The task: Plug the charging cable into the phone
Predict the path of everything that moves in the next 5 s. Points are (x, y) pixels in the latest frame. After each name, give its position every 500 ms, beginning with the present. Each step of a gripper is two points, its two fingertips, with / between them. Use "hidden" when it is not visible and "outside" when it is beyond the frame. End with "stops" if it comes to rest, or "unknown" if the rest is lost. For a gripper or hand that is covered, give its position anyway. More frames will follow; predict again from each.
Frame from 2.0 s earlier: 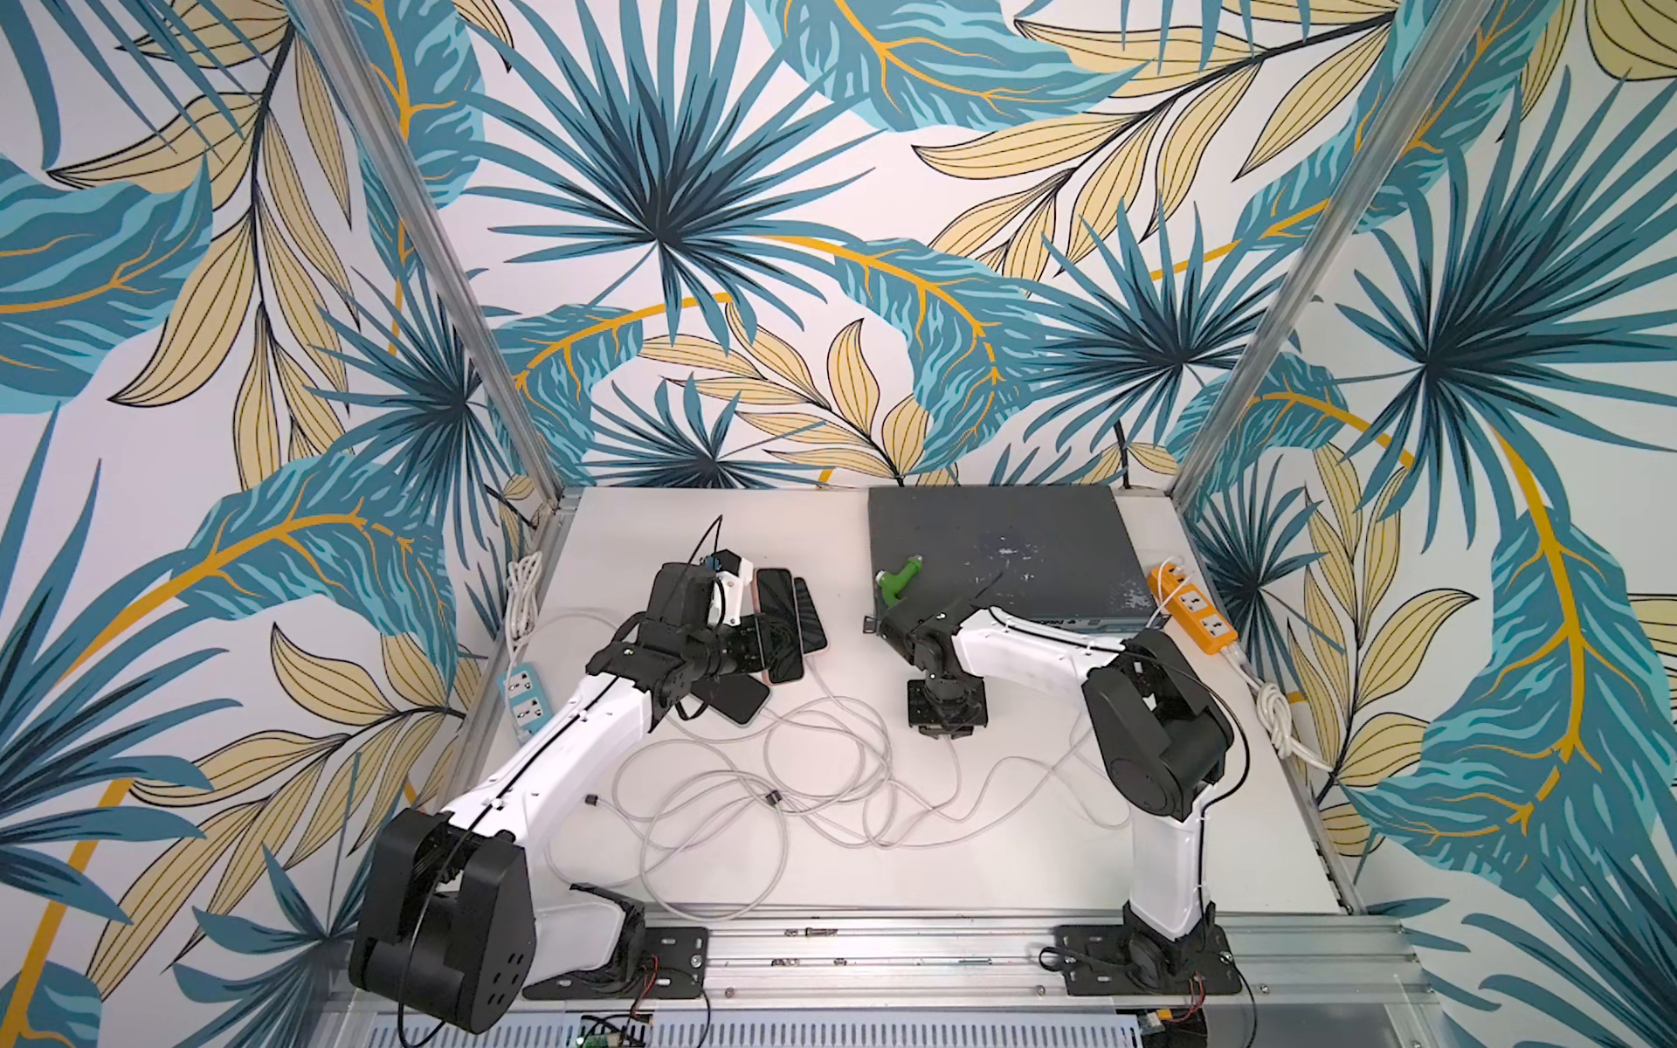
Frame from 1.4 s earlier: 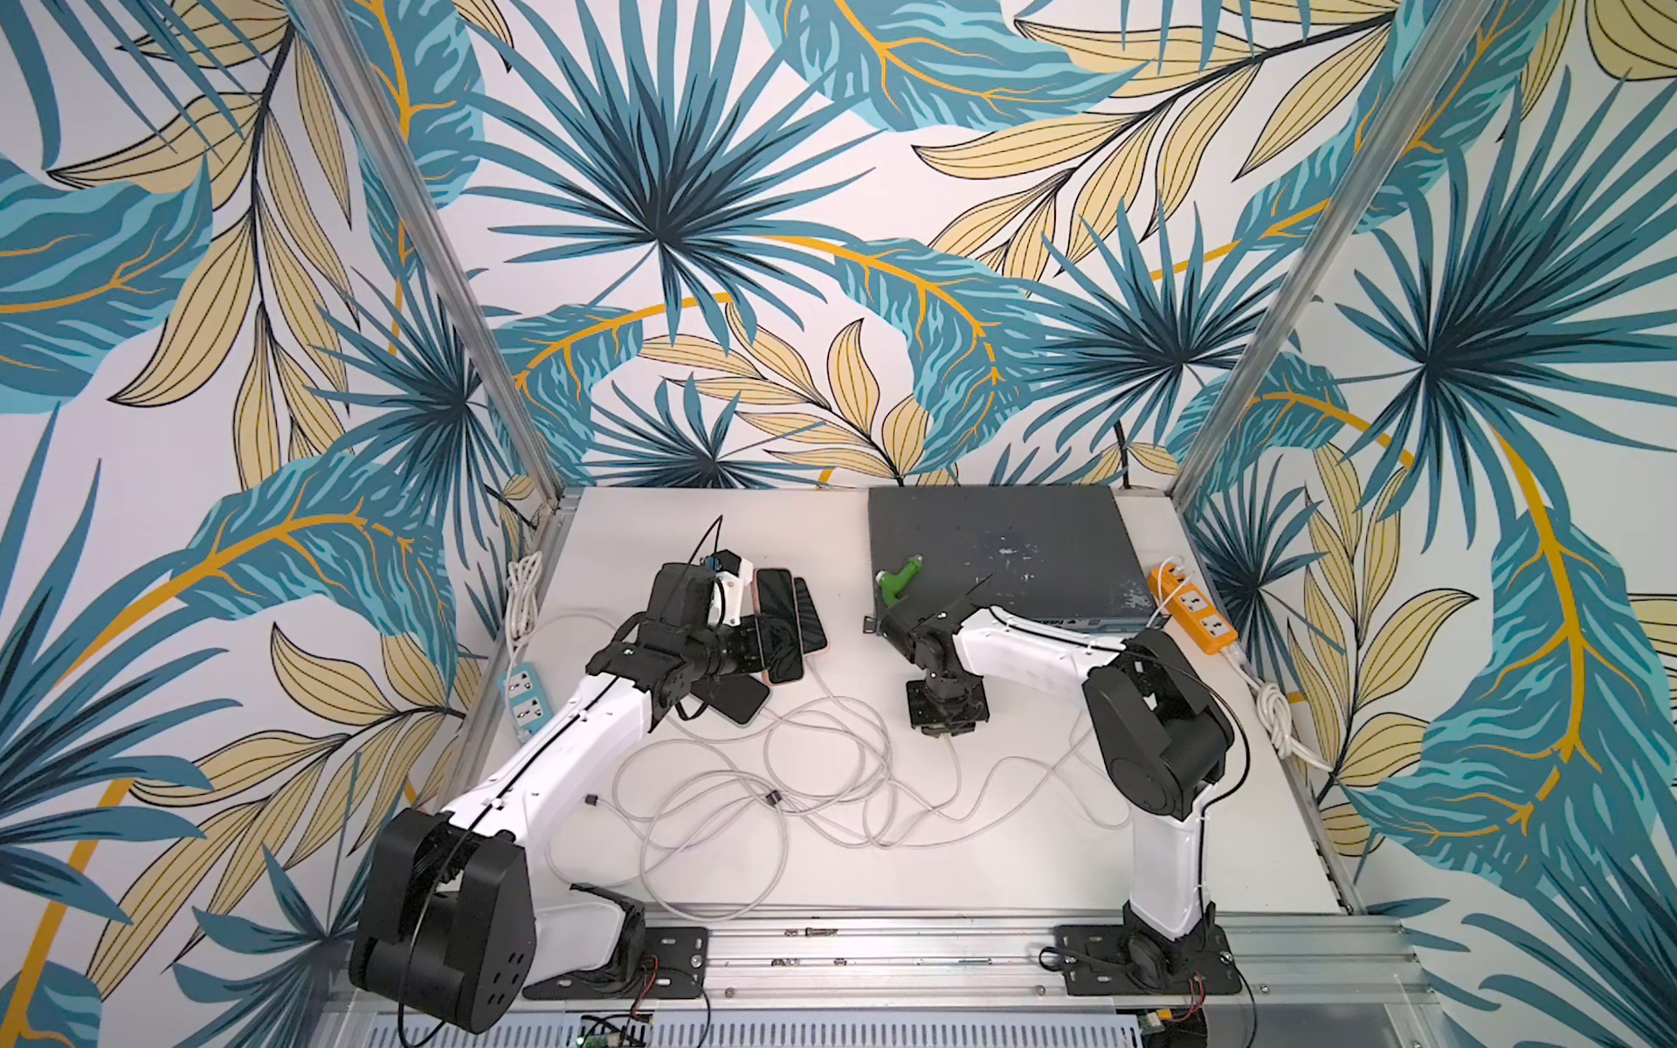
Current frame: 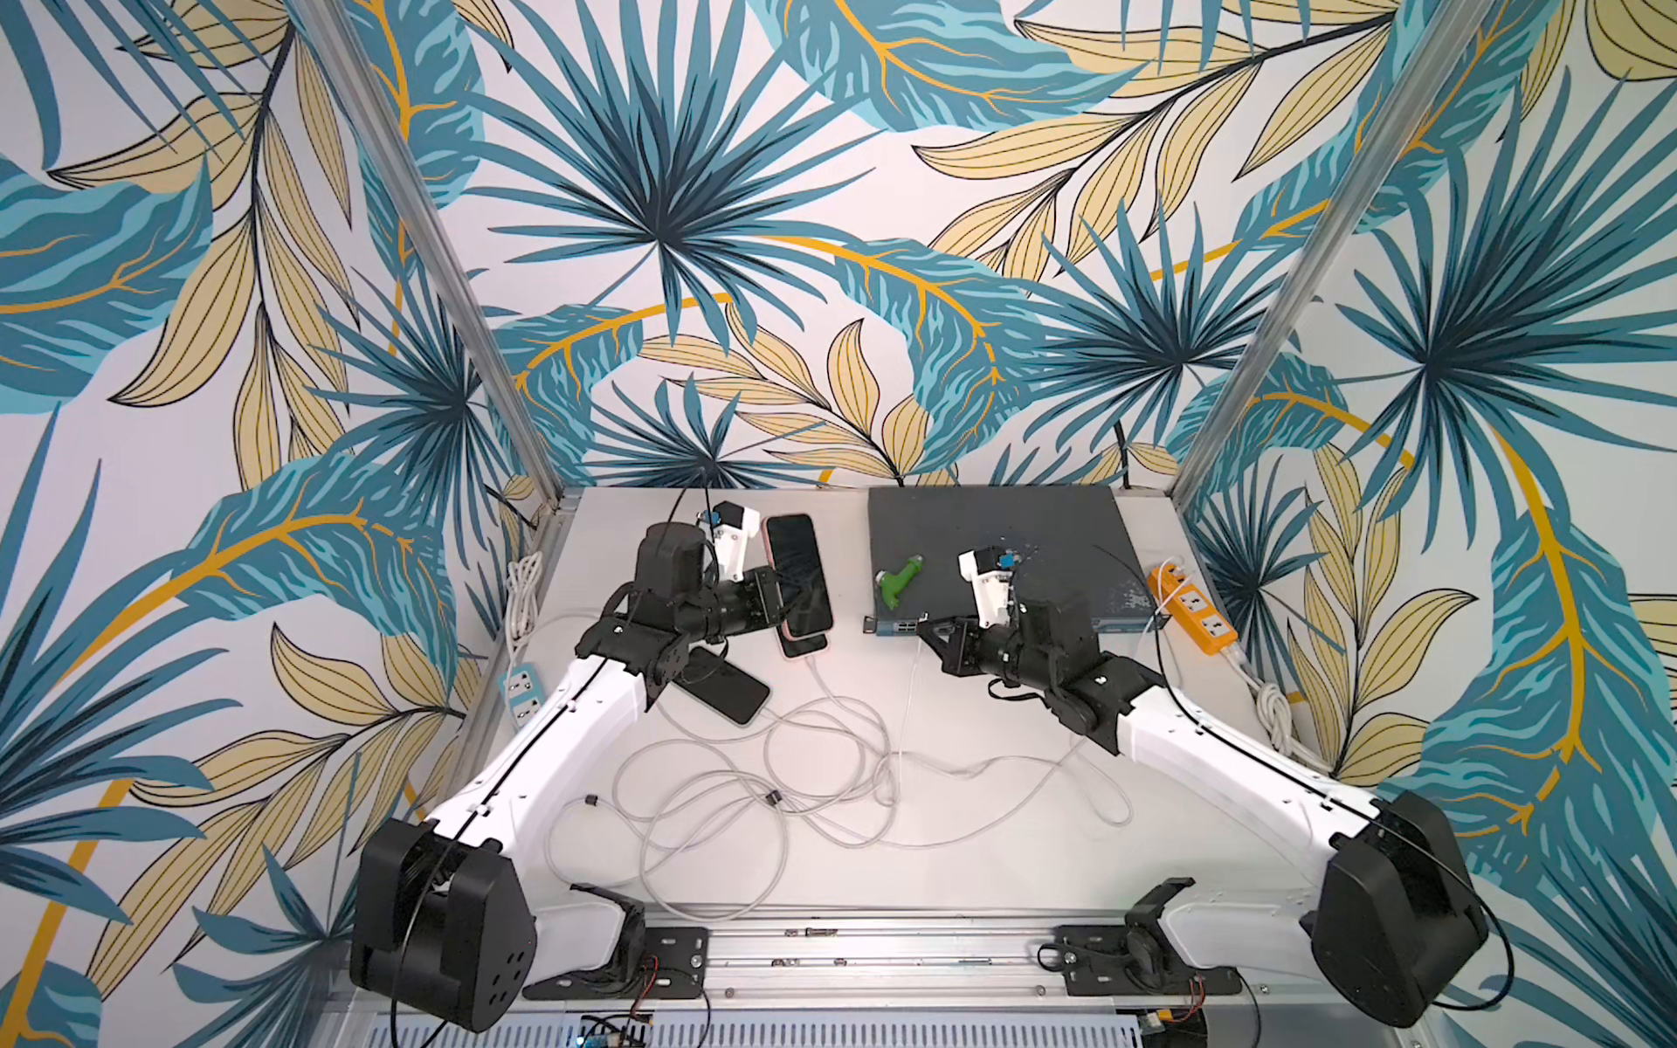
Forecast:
black phone with pink case: (799, 574) (814, 535) (823, 516) (831, 516) (836, 519) (837, 520) (838, 521) (838, 524) stops
left gripper: (812, 587)/(807, 600) (825, 551)/(822, 564) (833, 534)/(831, 547) (841, 535)/(839, 548) (847, 538)/(844, 551) (848, 539)/(845, 552) (849, 540)/(846, 553) stops
right gripper: (917, 626)/(920, 634) (890, 635)/(893, 643) (865, 631)/(868, 639) (850, 618)/(851, 626) stops

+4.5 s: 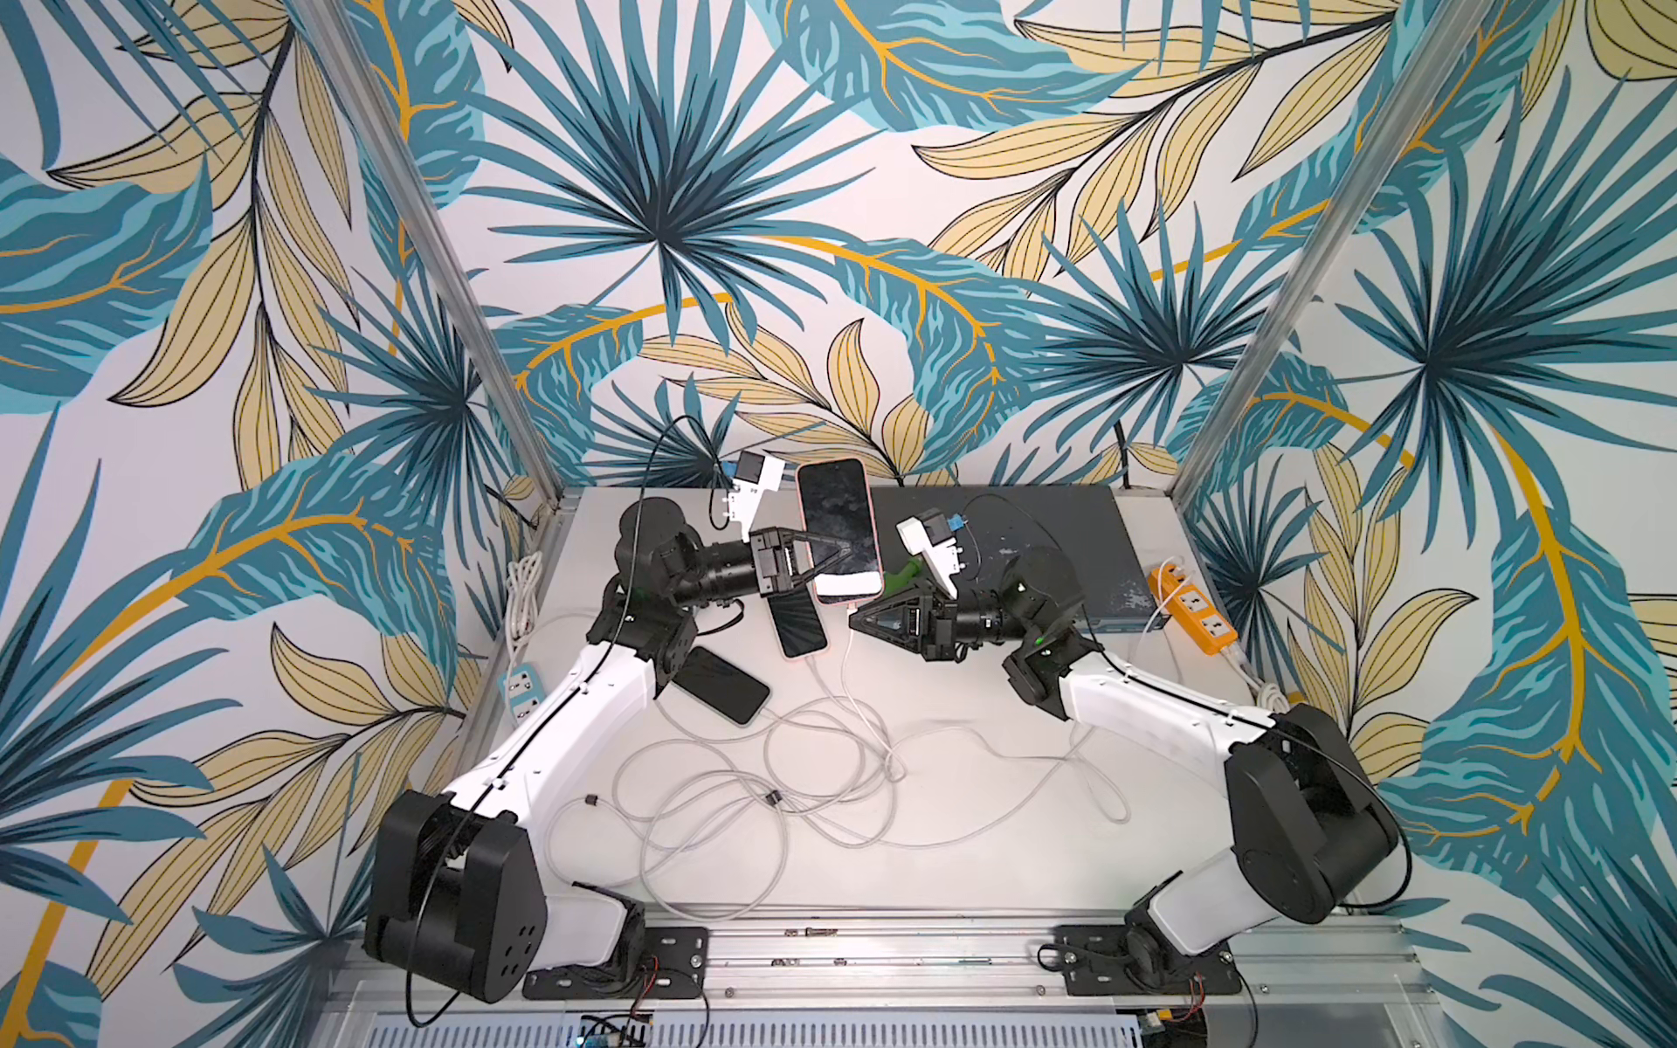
black phone with pink case: (838, 529) (841, 536) (841, 540) (841, 545) (844, 553) (843, 553) (838, 544) (838, 539) (841, 537) (852, 569) (833, 607)
left gripper: (849, 548)/(846, 561) (852, 552)/(849, 565) (852, 555)/(849, 569) (852, 563)/(849, 576) (854, 569)/(852, 582) (854, 570)/(852, 583) (851, 561)/(848, 574) (852, 558)/(849, 571) (857, 558)/(852, 571) (865, 587)/(859, 600) (842, 616)/(837, 629)
right gripper: (849, 618)/(849, 626) (846, 620)/(846, 627) (846, 624)/(846, 631) (849, 626)/(849, 634) (854, 631)/(854, 639) (857, 630)/(857, 638) (857, 618)/(857, 626) (860, 610)/(860, 618) (865, 605)/(865, 613) (870, 582)/(878, 600) (936, 590)/(930, 618)

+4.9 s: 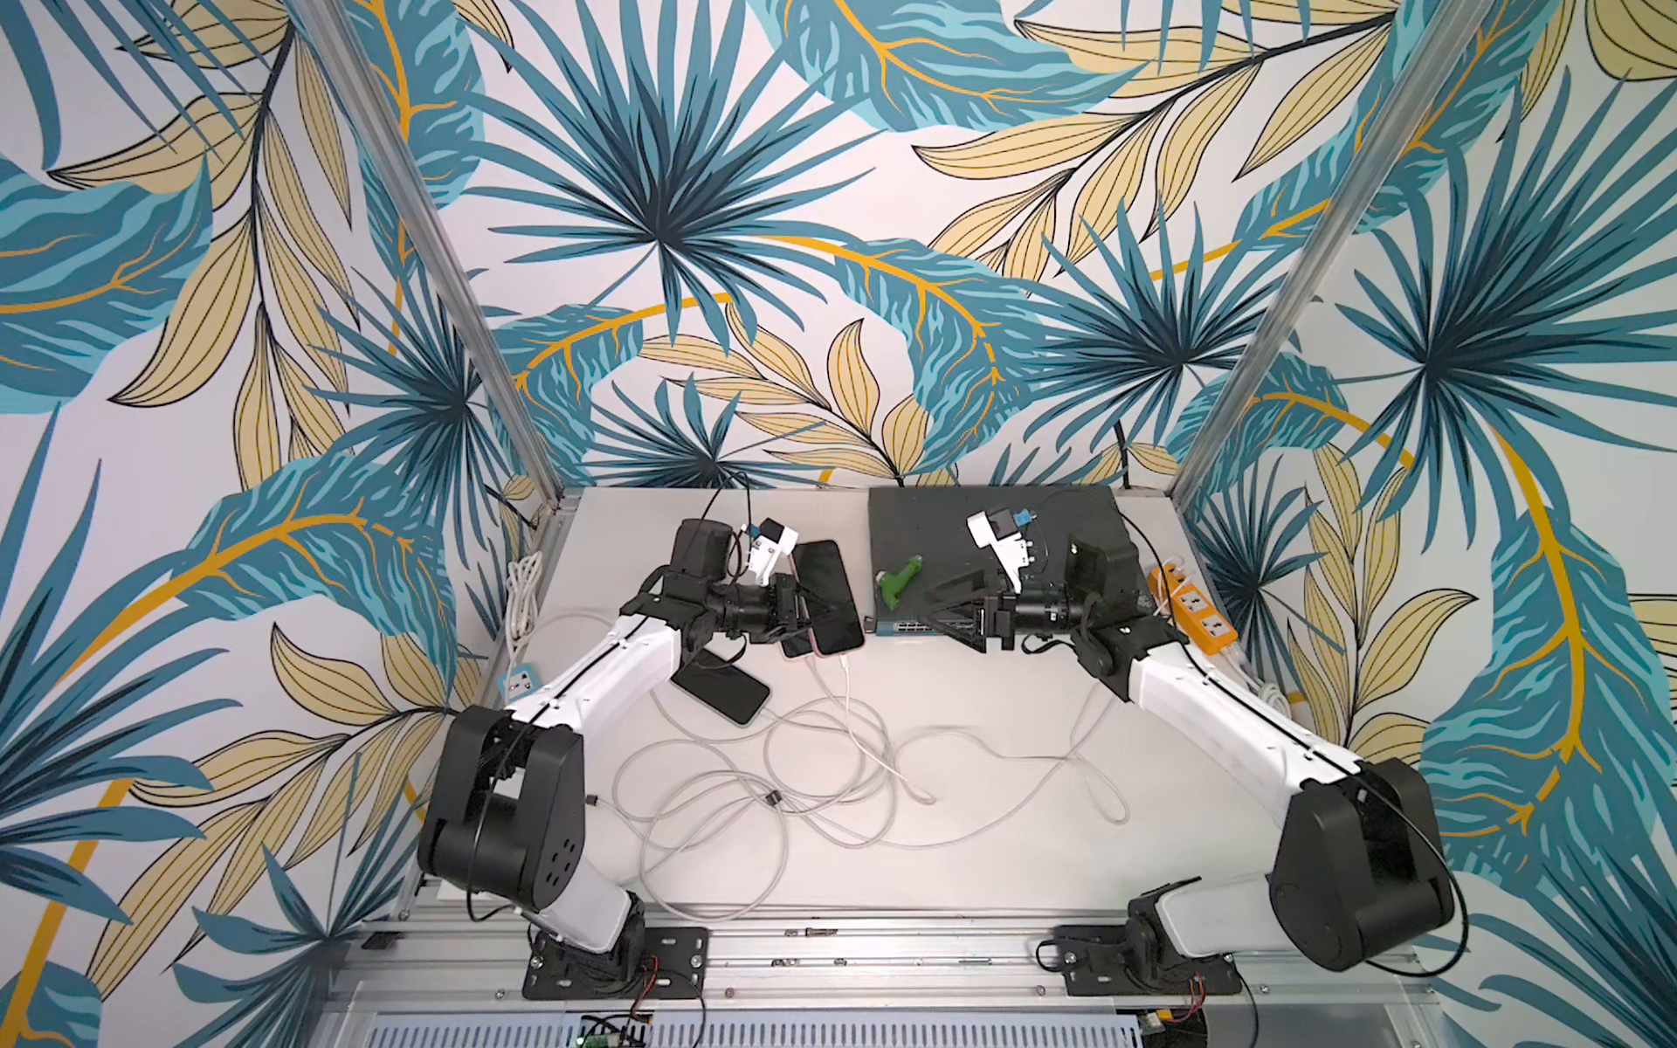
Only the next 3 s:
black phone with pink case: (828, 597) (865, 671) (883, 689) stops
left gripper: (838, 608)/(833, 621) (867, 668)/(859, 681) (914, 676)/(880, 686) (776, 614)/(749, 622) (710, 647)/(618, 652) (705, 649)/(613, 646) (705, 642)/(611, 637)
right gripper: (930, 587)/(925, 616) (975, 610)/(959, 634) (985, 610)/(969, 631) (1096, 576)/(1085, 615) (1194, 672)/(1171, 707) (1221, 660)/(1197, 694) (1221, 655)/(1195, 689)

